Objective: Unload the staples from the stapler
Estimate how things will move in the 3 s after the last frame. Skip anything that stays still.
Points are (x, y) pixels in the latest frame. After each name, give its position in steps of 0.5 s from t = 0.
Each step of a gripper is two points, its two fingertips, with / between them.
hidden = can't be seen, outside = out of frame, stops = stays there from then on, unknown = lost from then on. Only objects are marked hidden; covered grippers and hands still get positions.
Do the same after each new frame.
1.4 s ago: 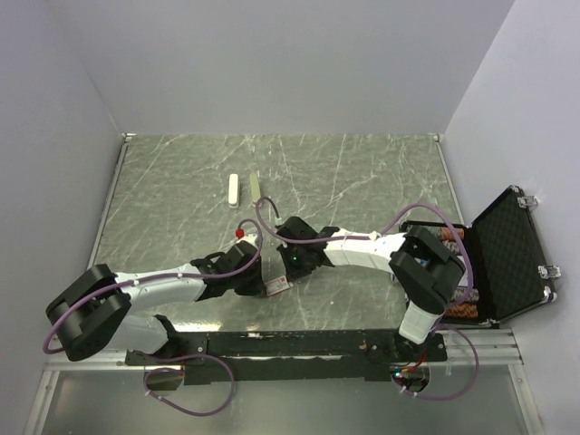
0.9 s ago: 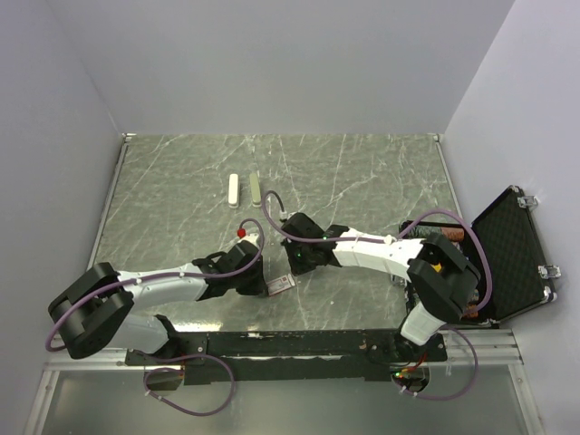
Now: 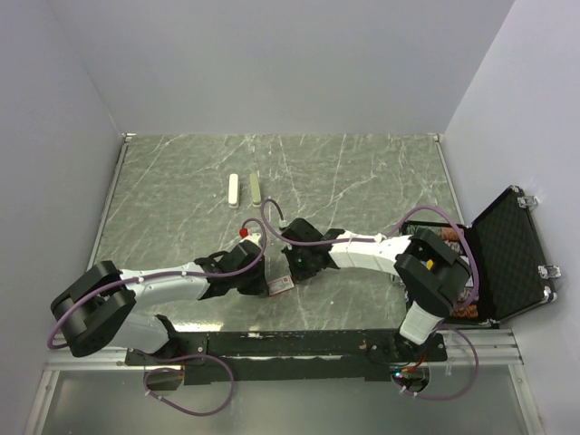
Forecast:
robot's left gripper: (267, 289)/(267, 289) (267, 289)/(267, 289) (265, 287)/(265, 287) (255, 267)/(263, 268) (241, 236)/(272, 238) (242, 217)/(275, 221) (243, 209)/(276, 214)
robot's right gripper: (293, 281)/(293, 281) (291, 283)/(291, 283) (296, 277)/(296, 277) (306, 254)/(314, 251) (309, 225)/(335, 218) (312, 208)/(344, 201) (323, 200)/(357, 195)

